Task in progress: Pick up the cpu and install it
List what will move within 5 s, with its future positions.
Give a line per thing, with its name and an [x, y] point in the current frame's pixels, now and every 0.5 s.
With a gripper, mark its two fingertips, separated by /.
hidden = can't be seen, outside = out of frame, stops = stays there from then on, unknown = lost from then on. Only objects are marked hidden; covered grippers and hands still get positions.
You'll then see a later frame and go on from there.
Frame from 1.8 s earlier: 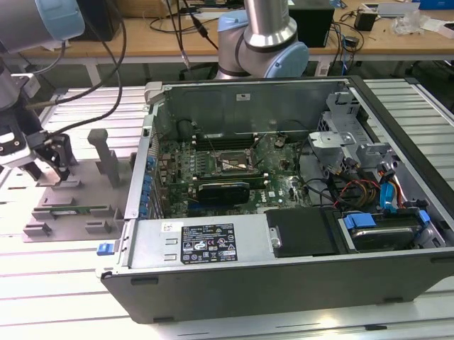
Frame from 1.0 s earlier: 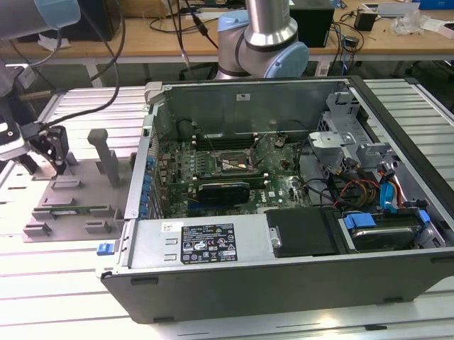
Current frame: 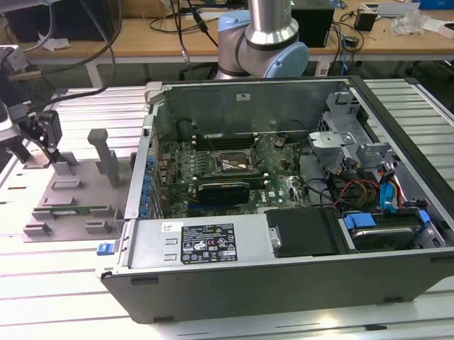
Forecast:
square silver CPU: [38, 160] [33, 153] [28, 145] [24, 139] [19, 132] [13, 122] [7, 110] [2, 100] [4, 96] [9, 95] [15, 95]
gripper: [53, 159]/[28, 159] [50, 153]/[24, 153] [45, 145]/[19, 145] [42, 139]/[15, 139] [39, 133]/[11, 133] [30, 118]/[2, 118] [26, 109]/outside [19, 98]/outside [17, 93]/outside [20, 93]/outside [33, 93]/[2, 93]

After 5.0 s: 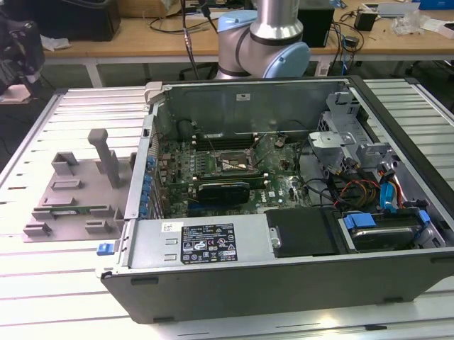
square silver CPU: [15, 95] [32, 94] [55, 93] [72, 92] [96, 91] [120, 90] [144, 89] [168, 88] [187, 87] [206, 86] [213, 88]
gripper: [33, 93]/[2, 93] [49, 92]/[18, 93] [72, 92]/[42, 93] [92, 92]/[62, 92] [113, 91]/[83, 92] [138, 91]/[108, 92] [162, 91]/[133, 91] [185, 90]/[156, 91] [204, 90]/[175, 91] [222, 90]/[193, 90] [233, 90]/[205, 90]

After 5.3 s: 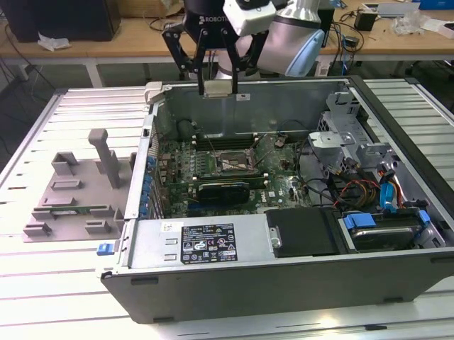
square silver CPU: [218, 89] [221, 95] [223, 100] [225, 106] [227, 110] [227, 117] [227, 122] [227, 125] [227, 127] [227, 129] [228, 132]
gripper: [234, 91]/[205, 91] [236, 97]/[207, 98] [238, 104]/[211, 104] [240, 109]/[213, 109] [241, 113]/[214, 114] [241, 120]/[215, 121] [240, 125]/[215, 126] [240, 128]/[215, 128] [239, 130]/[215, 131] [240, 131]/[216, 133] [241, 135]/[218, 136]

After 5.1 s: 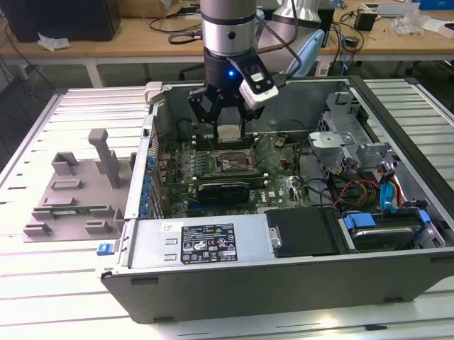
square silver CPU: [228, 132] [230, 136] [232, 140] [233, 141] [233, 142] stops
gripper: [241, 135]/[218, 136] [241, 138]/[219, 140] [242, 142]/[220, 143] [244, 143]/[221, 145] [244, 145]/[222, 146] [245, 146]/[223, 148] stops

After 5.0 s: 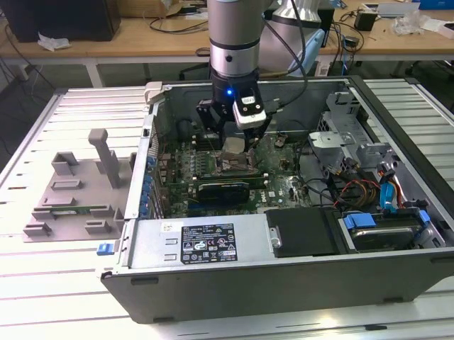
gripper: [246, 150]/[224, 146] [246, 151]/[225, 146] [245, 152]/[226, 145] [245, 154]/[227, 145] [244, 155]/[228, 145] [243, 157]/[230, 145] [241, 158]/[232, 145] [240, 160]/[233, 145] stops

